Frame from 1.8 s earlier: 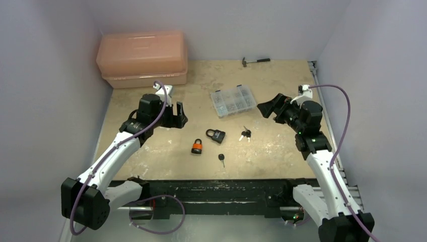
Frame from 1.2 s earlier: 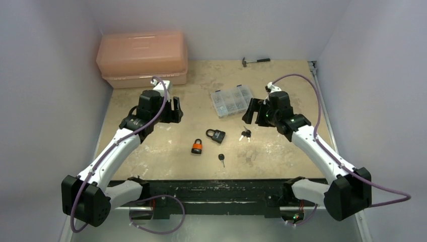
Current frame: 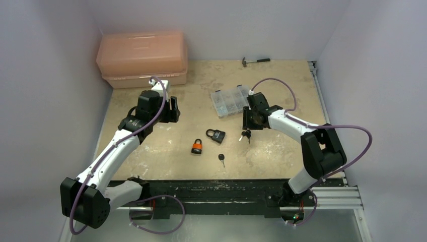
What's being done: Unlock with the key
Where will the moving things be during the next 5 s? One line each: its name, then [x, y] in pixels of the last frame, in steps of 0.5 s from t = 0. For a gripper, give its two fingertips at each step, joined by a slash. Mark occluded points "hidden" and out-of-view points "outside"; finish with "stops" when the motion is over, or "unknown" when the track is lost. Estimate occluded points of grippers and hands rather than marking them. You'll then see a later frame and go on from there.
bunch of black-headed keys: [246, 134] [246, 134] [243, 133] [236, 130] [220, 129] [210, 133] [206, 132] [206, 132] [212, 130] [214, 125] [218, 123]
robot's left gripper: [166, 111]/[179, 112] [167, 111]/[178, 112] [167, 111]/[178, 112] [169, 111]/[181, 112] [183, 110]/[190, 109] [199, 114]/[204, 111] [207, 121]/[212, 118] [210, 122]/[211, 121] [209, 120]/[210, 119] [210, 111]/[211, 111] [216, 109]/[216, 110]
robot's right gripper: [243, 128]/[252, 128] [245, 130]/[251, 130] [247, 129]/[247, 129] [238, 124]/[238, 124] [224, 125]/[224, 125] [213, 130]/[214, 130] [208, 128]/[209, 127] [209, 127]/[210, 126] [206, 133]/[214, 122] [213, 136]/[222, 119] [222, 124]/[229, 111]

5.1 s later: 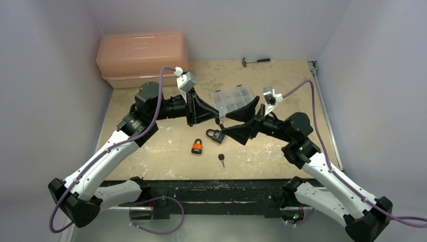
bunch of black-headed keys: [219, 123] [221, 125] [221, 125] [222, 124] [222, 124] [221, 123] [223, 124] [227, 123] [236, 122] [241, 125] [242, 129]
robot's left gripper: [218, 112]/[218, 113] [220, 115]/[221, 117] [221, 114]/[221, 116] [221, 114]/[221, 115] [222, 113]/[222, 115] [222, 112]/[222, 114] [218, 103]/[224, 118] [196, 100]/[213, 108] [190, 119]/[207, 125] [188, 138]/[203, 140] [192, 145]/[205, 147]
robot's right gripper: [222, 129]/[226, 114] [224, 131]/[225, 116] [222, 128]/[223, 118] [221, 126]/[220, 119] [220, 124]/[220, 120] [219, 122]/[219, 122] [221, 122]/[221, 121] [225, 120]/[226, 120] [236, 119]/[236, 119] [240, 125]/[241, 124] [242, 128]/[242, 128]

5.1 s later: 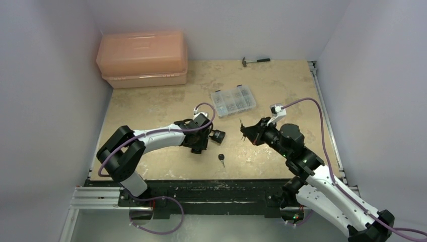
bunch of black-headed keys: [243, 130] [244, 130] [244, 134] [243, 137] [239, 139] [230, 141] [222, 146] [213, 152] [207, 153] stops
orange and black padlock: [197, 146] [194, 146] [190, 145] [187, 144] [187, 144] [190, 143] [193, 141] [195, 140] stops
robot's left gripper: [193, 145]/[203, 147] [189, 144]/[198, 144] [179, 145]/[193, 140] [180, 145]/[192, 141] [183, 144]/[190, 141] [186, 143]/[193, 139] [193, 140]/[198, 134] stops
robot's right gripper: [242, 128]/[243, 128] [243, 129]/[243, 129] [244, 133]/[244, 133] [244, 136]/[244, 136] [238, 139]/[238, 139] [228, 140]/[228, 140] [215, 150]/[215, 150] [211, 151]/[211, 151] [205, 152]/[206, 152] stops

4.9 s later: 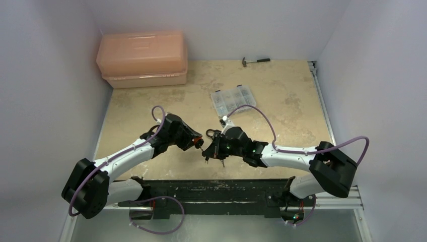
robot's right gripper: [203, 154]/[204, 154] [203, 153]/[203, 153] [203, 153]/[203, 153] [203, 154]/[203, 154] [203, 154]/[203, 154] [203, 154]/[204, 154] [202, 153]/[202, 153] [201, 152]/[201, 152] [199, 151]/[200, 151] [197, 149]/[198, 150] [197, 148]/[197, 148]

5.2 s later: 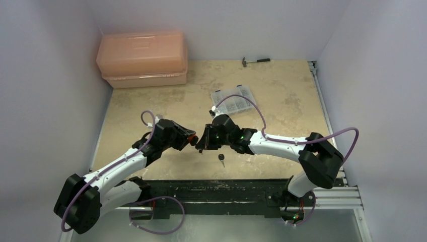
robot's right gripper: [198, 146]/[198, 146] [198, 146]/[199, 146] [198, 146]/[198, 147] [198, 146]/[198, 146] [198, 144]/[199, 144] [199, 142]/[199, 142] [199, 142]/[199, 142] [201, 139]/[209, 140] [204, 141]/[208, 141] [204, 143]/[205, 143] [202, 141]/[202, 141]

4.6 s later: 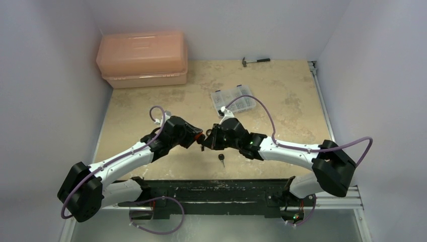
bunch of black-headed keys: [204, 144] [204, 143] [204, 142] [202, 140] [199, 133] [197, 120] [195, 107] [190, 98] [190, 96] [207, 110] [209, 113]
orange and black padlock: [198, 136] [198, 134] [197, 132] [197, 130] [195, 123] [193, 107] [190, 93] [184, 80] [184, 79] [202, 96] [204, 101]
robot's left gripper: [196, 137]/[201, 130] [195, 136]/[200, 130] [197, 134]/[202, 127] [196, 133]/[200, 126] [195, 129]/[199, 122] [193, 112]/[197, 105] [190, 96]/[195, 90] [184, 84]/[189, 78] [182, 80]/[187, 74] [201, 95]/[206, 90] [205, 102]/[209, 97]
robot's right gripper: [204, 143]/[204, 143] [203, 140]/[203, 140] [204, 138]/[204, 138] [202, 137]/[203, 137] [201, 133]/[201, 133] [199, 116]/[199, 116] [196, 102]/[196, 102] [190, 92]/[190, 92] [188, 90]/[189, 90] [202, 106]/[208, 103] [209, 99]/[218, 96]

